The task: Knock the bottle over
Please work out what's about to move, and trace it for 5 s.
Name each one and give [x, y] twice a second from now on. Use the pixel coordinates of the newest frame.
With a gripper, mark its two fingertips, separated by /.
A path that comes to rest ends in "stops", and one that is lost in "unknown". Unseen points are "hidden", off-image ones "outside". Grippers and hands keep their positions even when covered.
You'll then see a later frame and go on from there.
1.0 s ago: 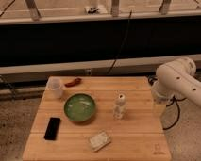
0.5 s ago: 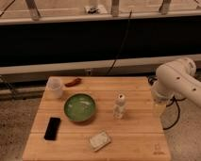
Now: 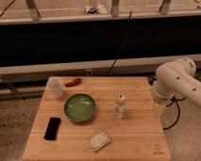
small clear bottle with white cap: [120, 107] [120, 107] [120, 107] [120, 107] [120, 107] [120, 107] [120, 107] [120, 107] [119, 107] [117, 108] [116, 110]
robot's right gripper: [155, 116]/[149, 94] [155, 116]/[149, 94] [149, 116]/[143, 93] [145, 115]/[139, 93] [142, 115]/[136, 94] [140, 115]/[134, 94] [137, 115]/[130, 93] [133, 115]/[126, 94] [128, 113]/[121, 97] [123, 110]/[119, 101] [118, 107]/[117, 105]

